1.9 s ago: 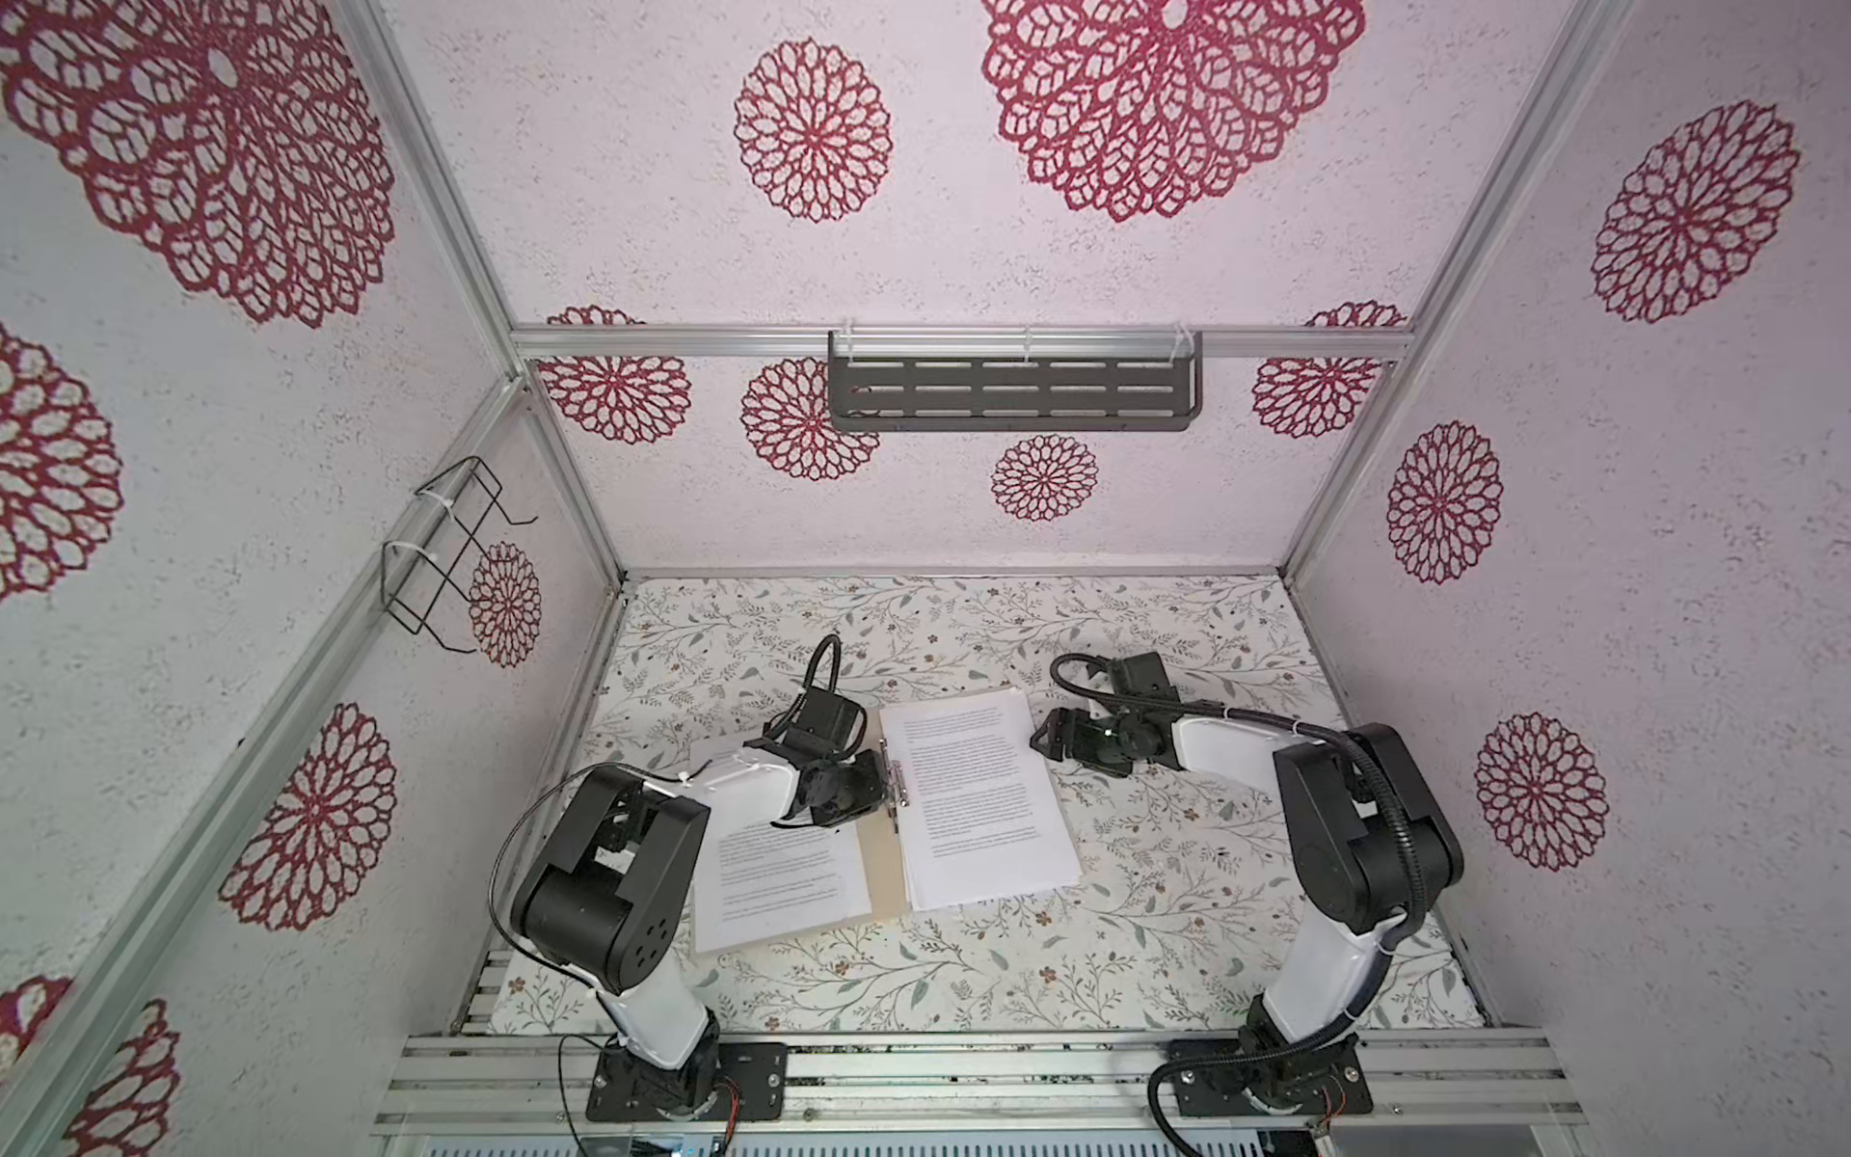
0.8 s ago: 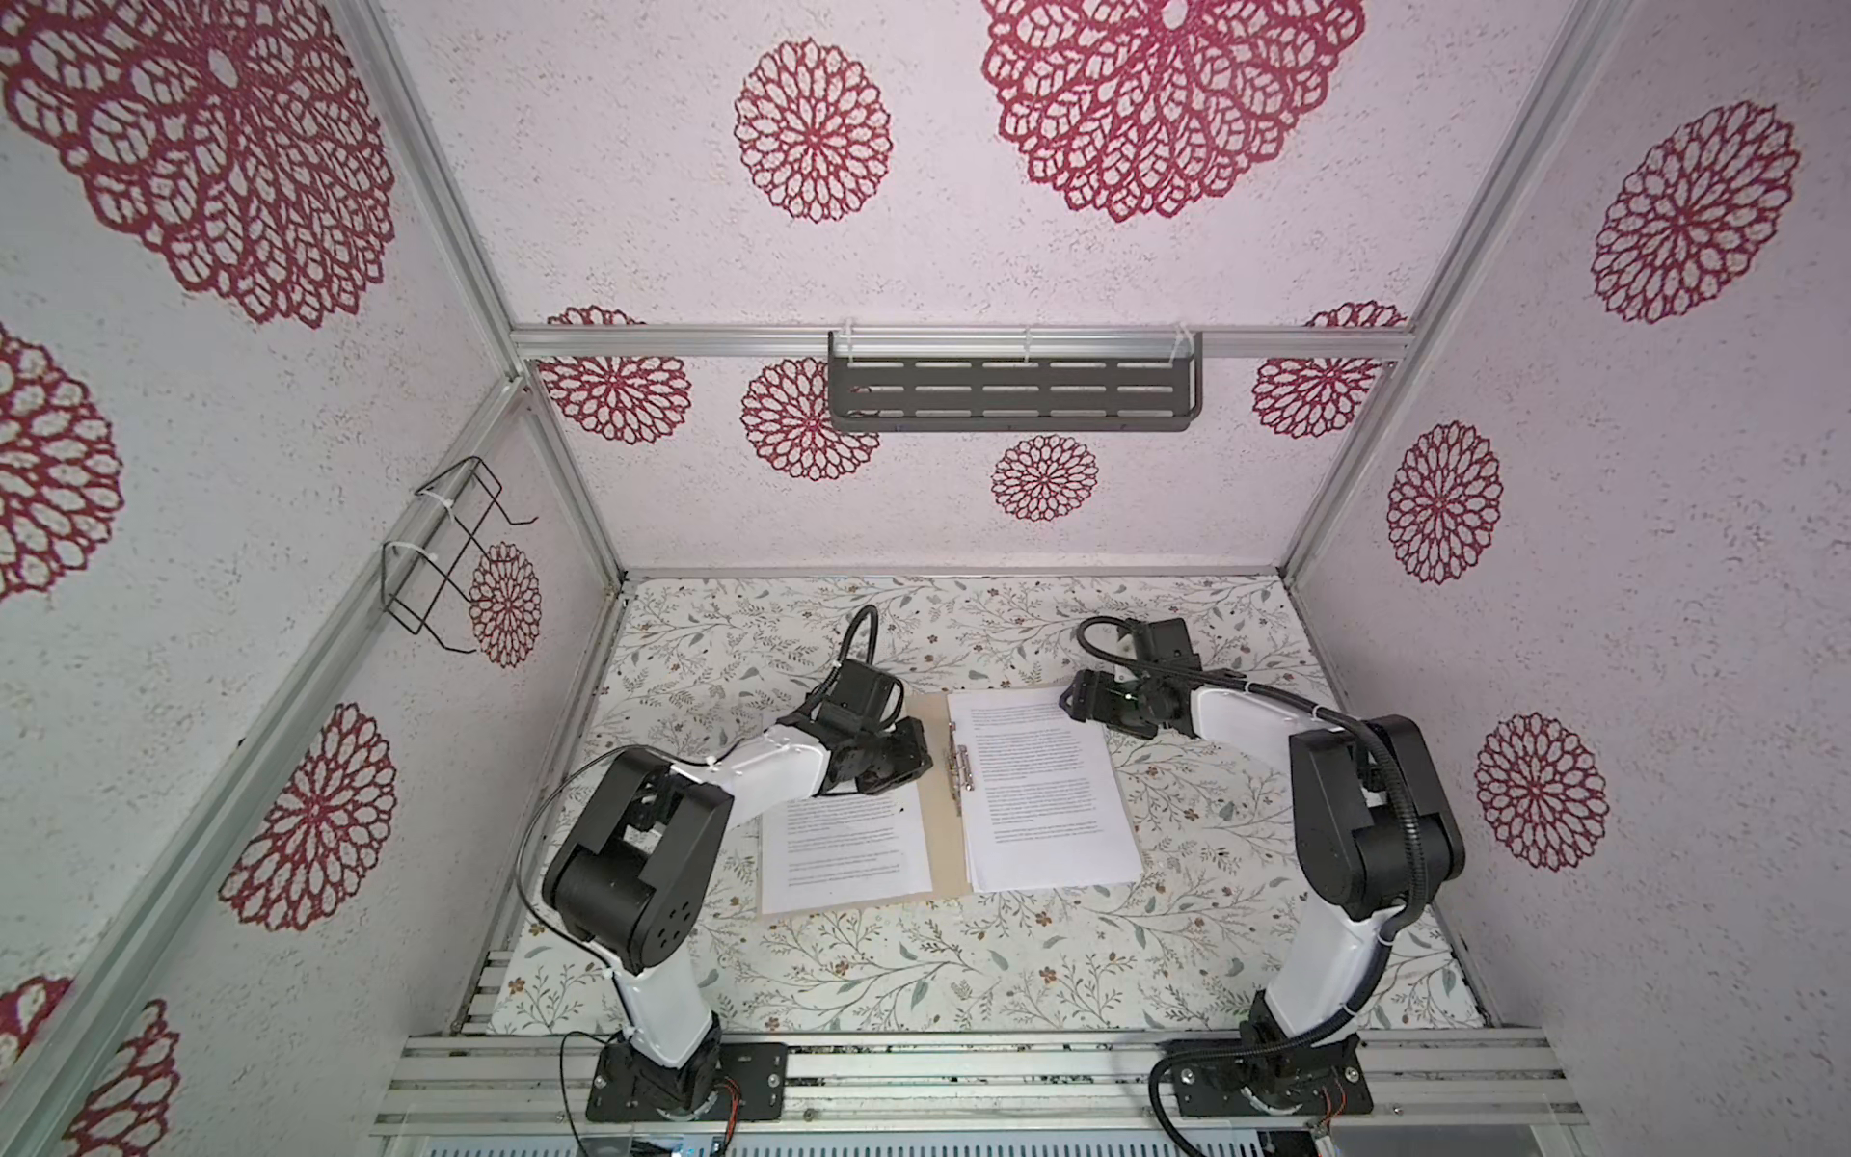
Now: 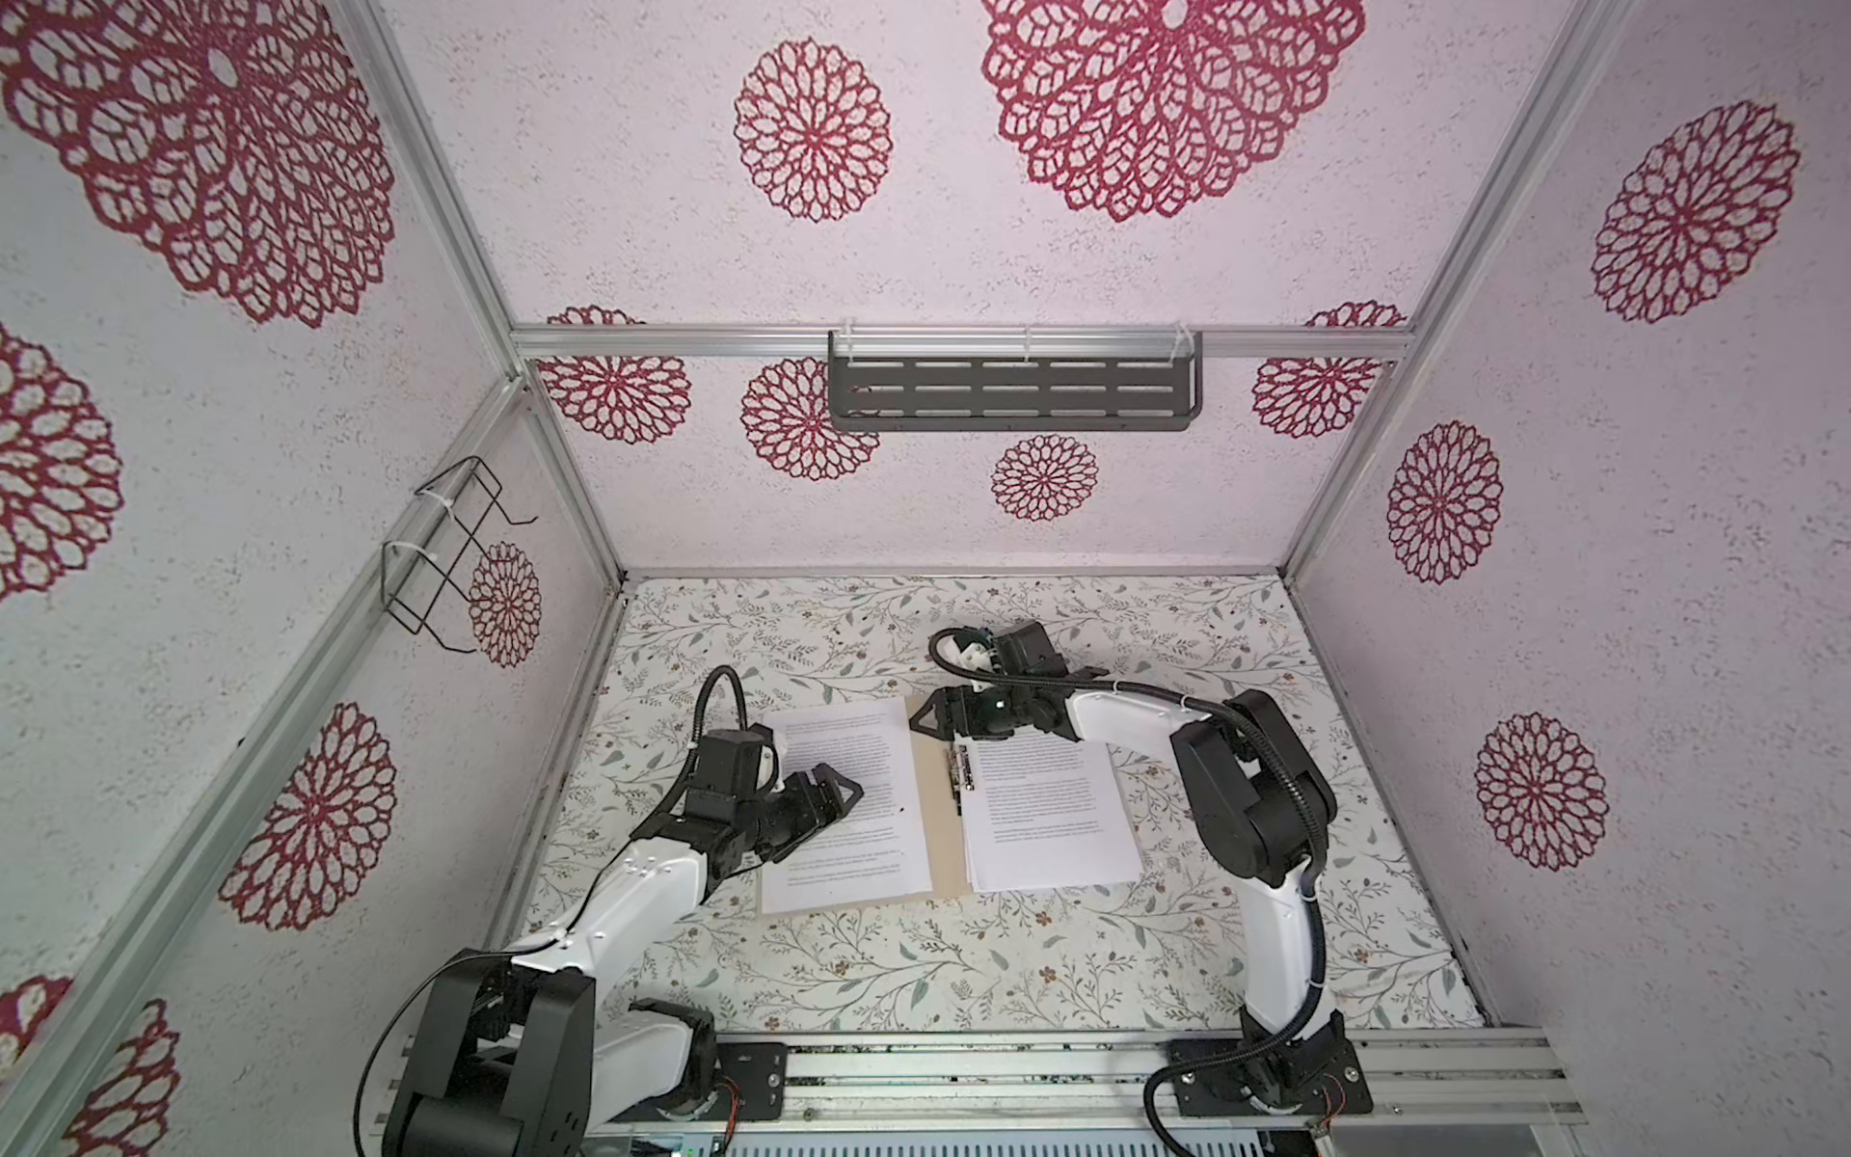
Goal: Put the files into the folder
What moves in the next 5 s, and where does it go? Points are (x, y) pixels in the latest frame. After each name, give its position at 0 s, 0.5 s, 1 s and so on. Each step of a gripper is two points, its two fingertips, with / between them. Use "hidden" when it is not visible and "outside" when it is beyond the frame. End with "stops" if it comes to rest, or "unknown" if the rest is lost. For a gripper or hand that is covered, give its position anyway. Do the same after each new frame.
robot's right gripper: (911, 724)/(947, 725) (937, 751)/(976, 749) (981, 752)/(1039, 768) (973, 769)/(986, 782) (956, 768)/(963, 777) (951, 763)/(961, 777) (954, 765)/(963, 777) (957, 771)/(962, 780) (962, 783)/(963, 785) (970, 799)/(971, 800) (973, 812)/(974, 813)

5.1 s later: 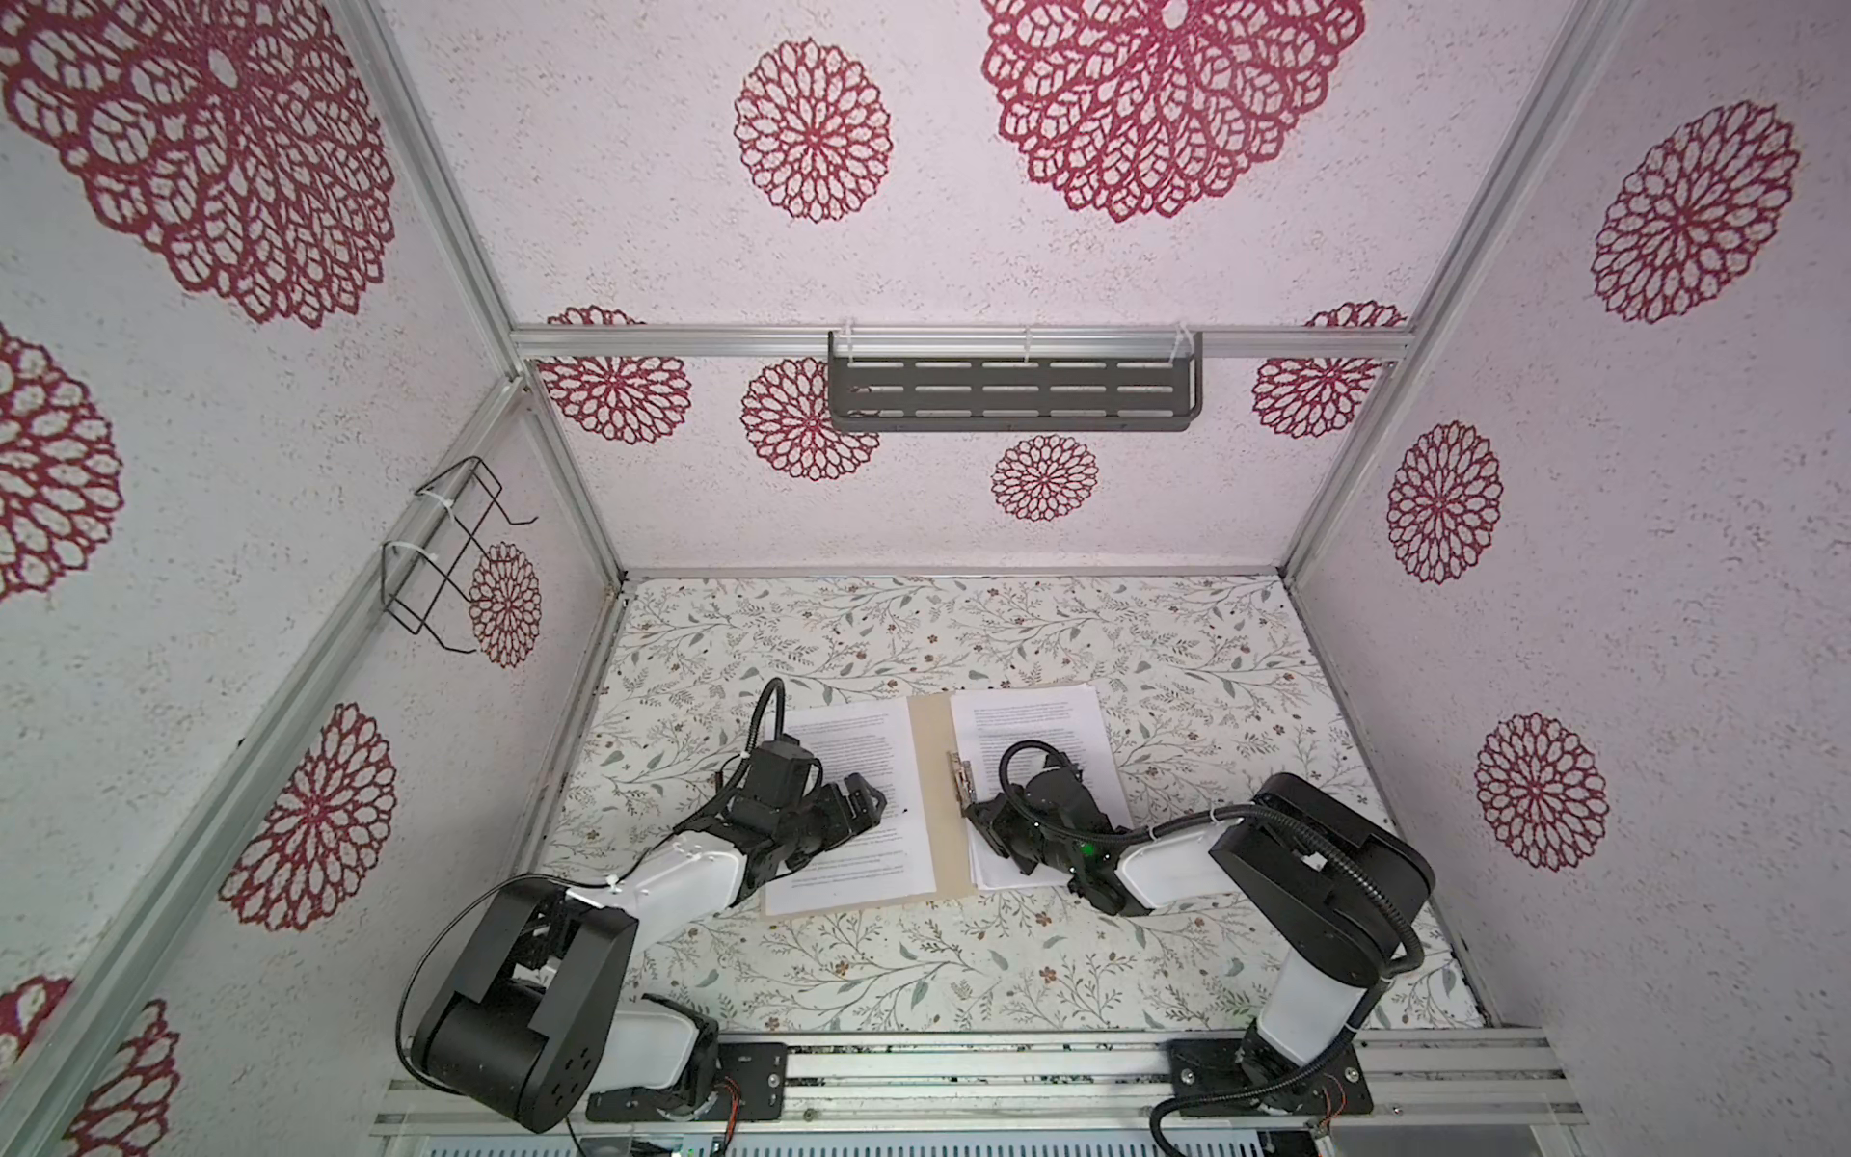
robot's left gripper: (828, 834)/(882, 801) (824, 835)/(878, 802) (824, 834)/(878, 801) (830, 836)/(885, 802) (770, 791)/(825, 756) (756, 819)/(811, 779) (755, 817)/(810, 778) (744, 836)/(798, 790) (740, 836)/(792, 789) (756, 844)/(802, 794) (759, 857)/(802, 805)
robot's right gripper: (974, 814)/(975, 815) (974, 819)/(975, 820) (966, 809)/(967, 810) (952, 804)/(969, 814) (936, 756)/(964, 756) (952, 780)/(971, 778) (946, 782)/(963, 780) (952, 778)/(959, 777) (966, 757)/(971, 758) stops

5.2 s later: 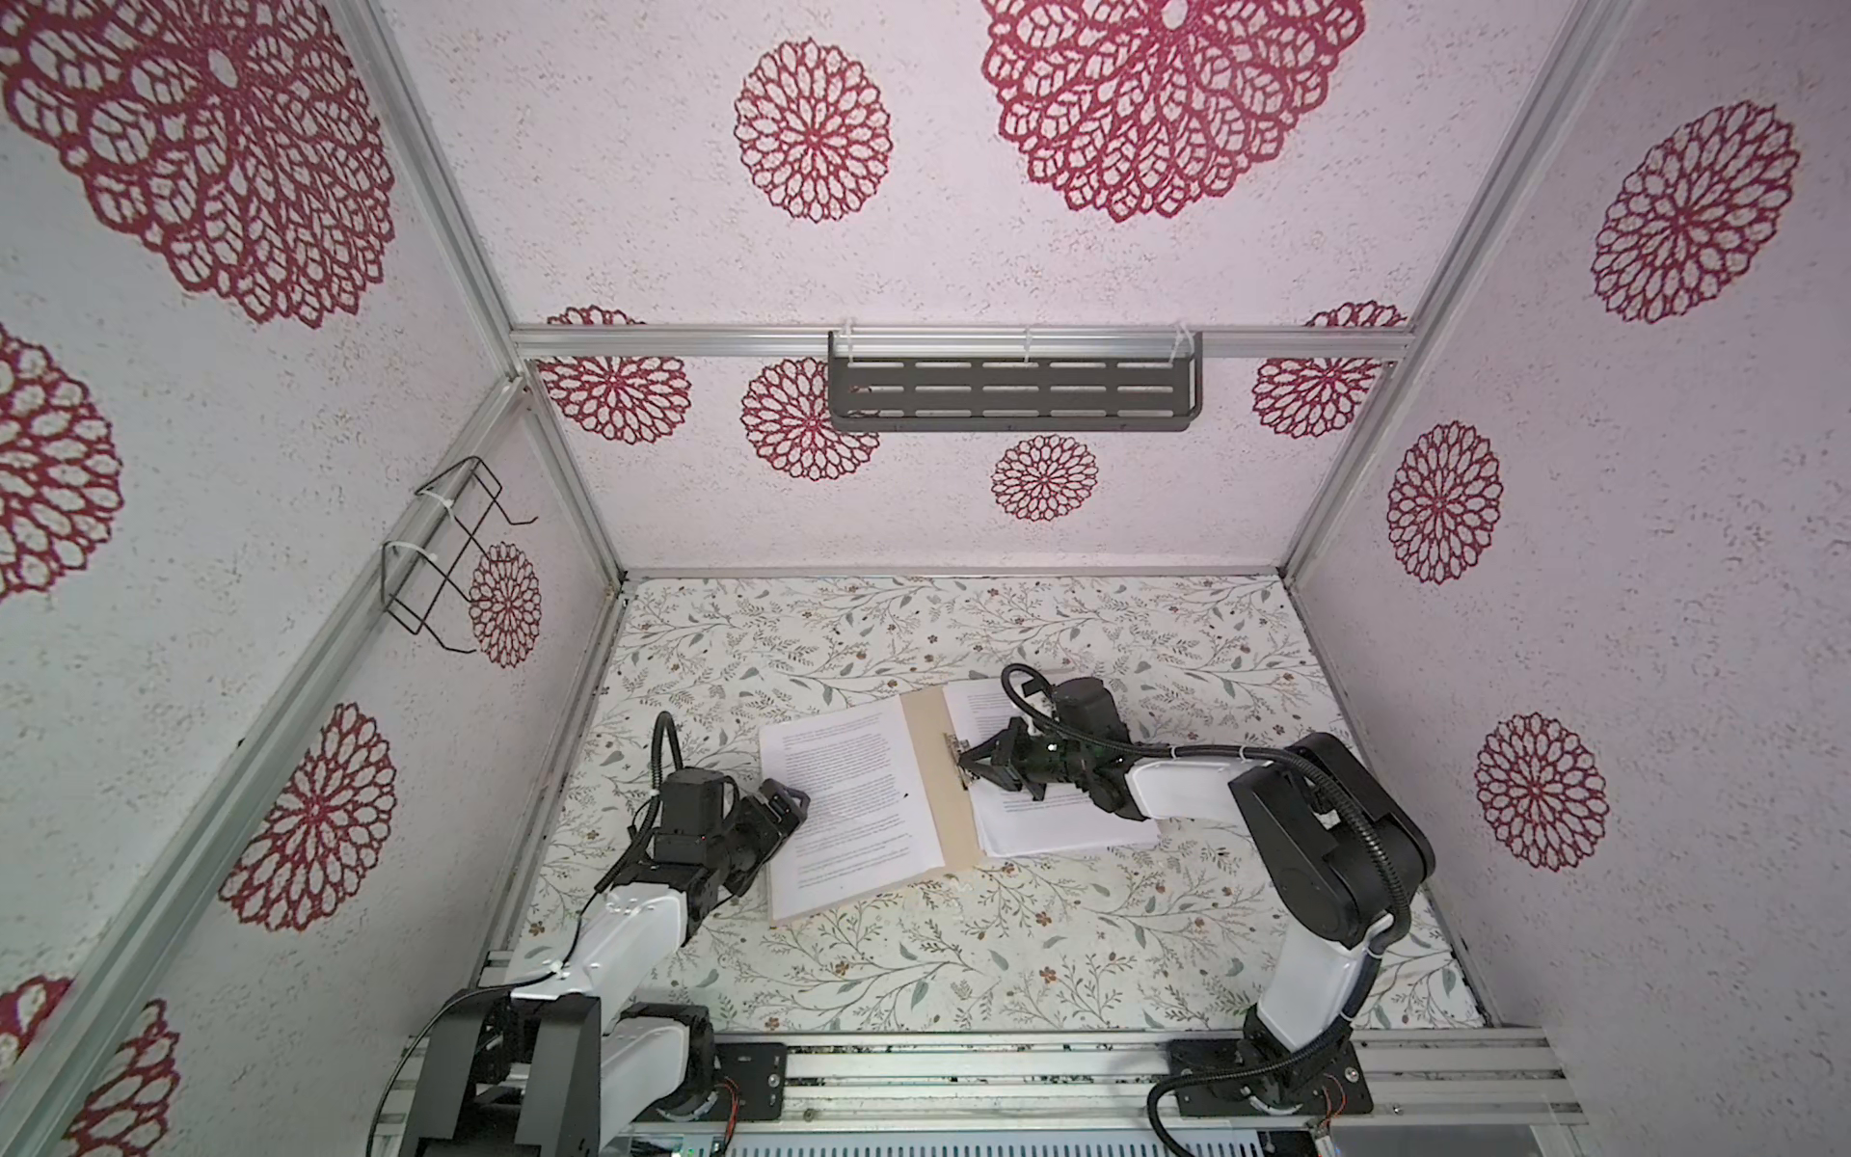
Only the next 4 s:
tan folder with printed sheets: (943, 787) (955, 778) (960, 778) (976, 774) (997, 766) (972, 754) (973, 762) stops
robot's left gripper: (767, 851)/(807, 799) (791, 805)/(818, 759) (803, 774)/(825, 733) (833, 749)/(858, 714) (911, 709)/(947, 684) (985, 724)/(1028, 703) (939, 687)/(982, 668) (629, 759)/(700, 720) (611, 754)/(680, 721)
robot's right gripper: (962, 758)/(963, 758) (962, 761)/(974, 770) (932, 780)/(960, 787) (1092, 727)/(1141, 748) (1071, 749)/(1112, 770) (1133, 713)/(1182, 753) (1201, 685)/(1259, 723) (1224, 746)/(1297, 774) (1210, 745)/(1283, 764)

